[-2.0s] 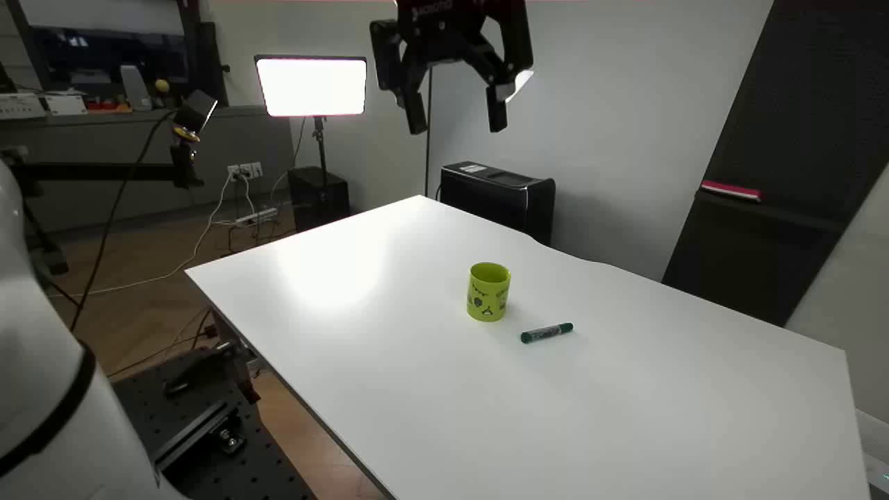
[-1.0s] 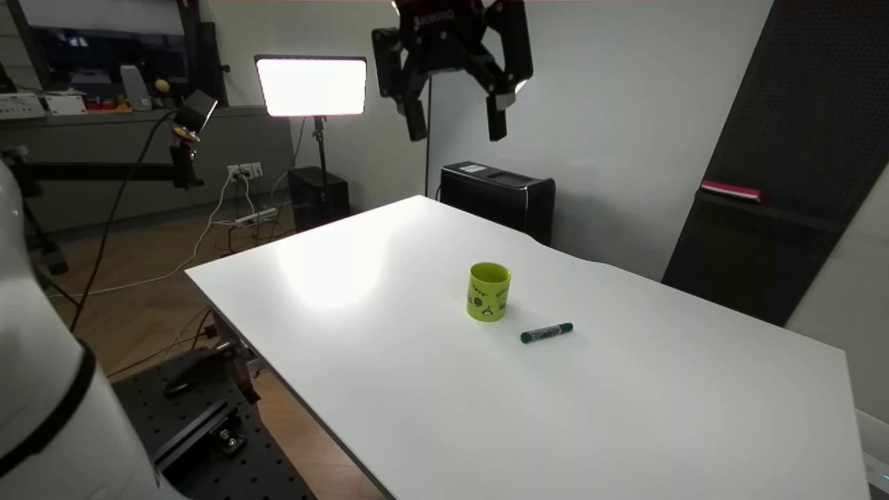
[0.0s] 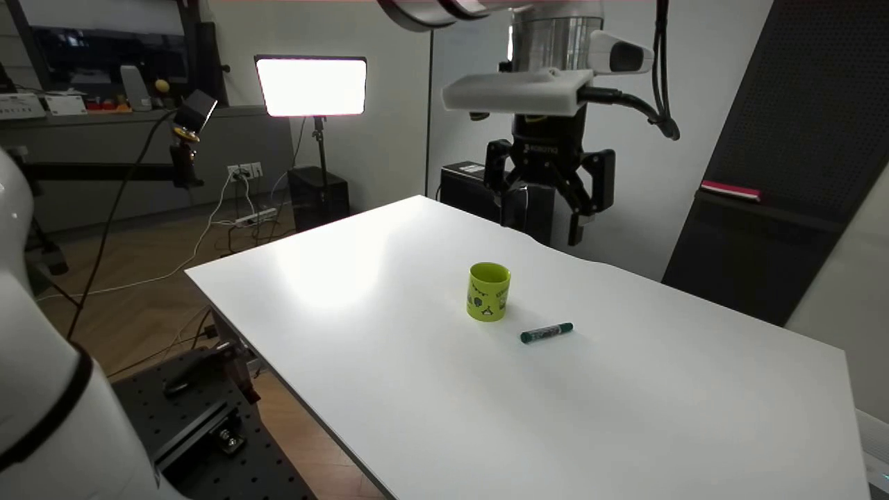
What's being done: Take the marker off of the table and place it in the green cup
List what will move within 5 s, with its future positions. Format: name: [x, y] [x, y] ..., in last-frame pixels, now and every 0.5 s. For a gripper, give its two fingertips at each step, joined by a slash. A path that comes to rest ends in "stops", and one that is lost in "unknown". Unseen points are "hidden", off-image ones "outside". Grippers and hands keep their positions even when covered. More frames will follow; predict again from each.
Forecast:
gripper: [573, 242]/[511, 225] [608, 249]/[552, 230] [625, 248]/[574, 231] [609, 253]/[565, 235] [594, 265]/[554, 246] [591, 275]/[552, 256] [591, 275]/[552, 256] [588, 284]/[549, 264] [580, 307]/[542, 286] [573, 326]/[537, 303] [571, 336]/[538, 311]

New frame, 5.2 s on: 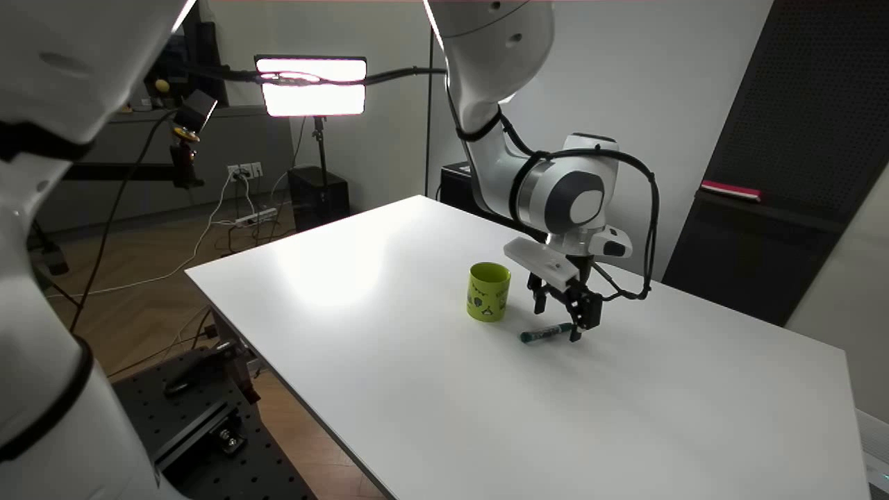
green marker: [546, 332] [546, 332] [546, 332] [554, 334] [562, 335] [570, 312] [578, 272] [569, 255] [549, 253] [529, 252] [517, 254]
gripper: [573, 338]/[540, 314] [574, 342]/[542, 317] [572, 343]/[541, 319] [563, 341]/[548, 329] [568, 340]/[561, 335] [583, 325]/[575, 319] [590, 271]/[582, 268] [584, 240]/[577, 237] [562, 244]/[555, 242] [540, 245]/[533, 243] [519, 251]/[512, 249]

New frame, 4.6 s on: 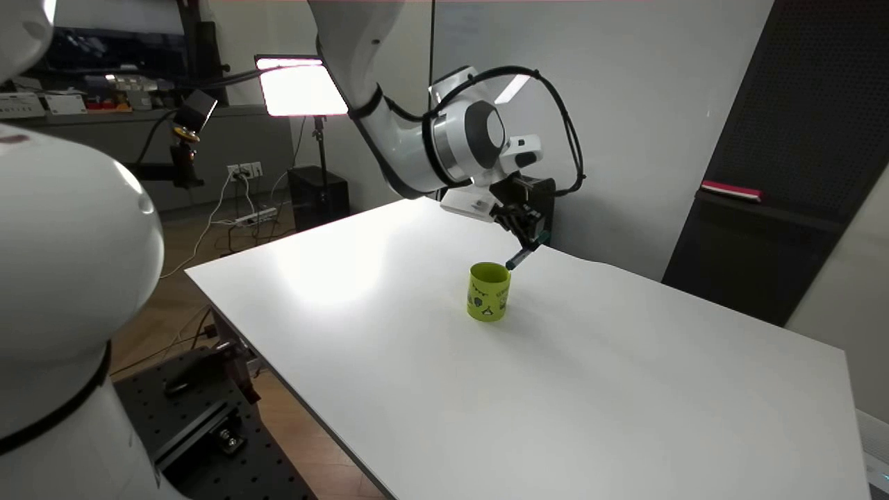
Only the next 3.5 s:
green marker: [525, 251] [515, 255] [506, 258] [507, 259] [503, 263] [502, 268] [496, 283] [493, 286]
gripper: [534, 246]/[527, 244] [516, 252]/[510, 250] [510, 256]/[504, 254] [511, 257]/[505, 254] [507, 261]/[502, 258] [504, 267]/[499, 263] [507, 275]/[494, 267] [516, 267]/[490, 253]

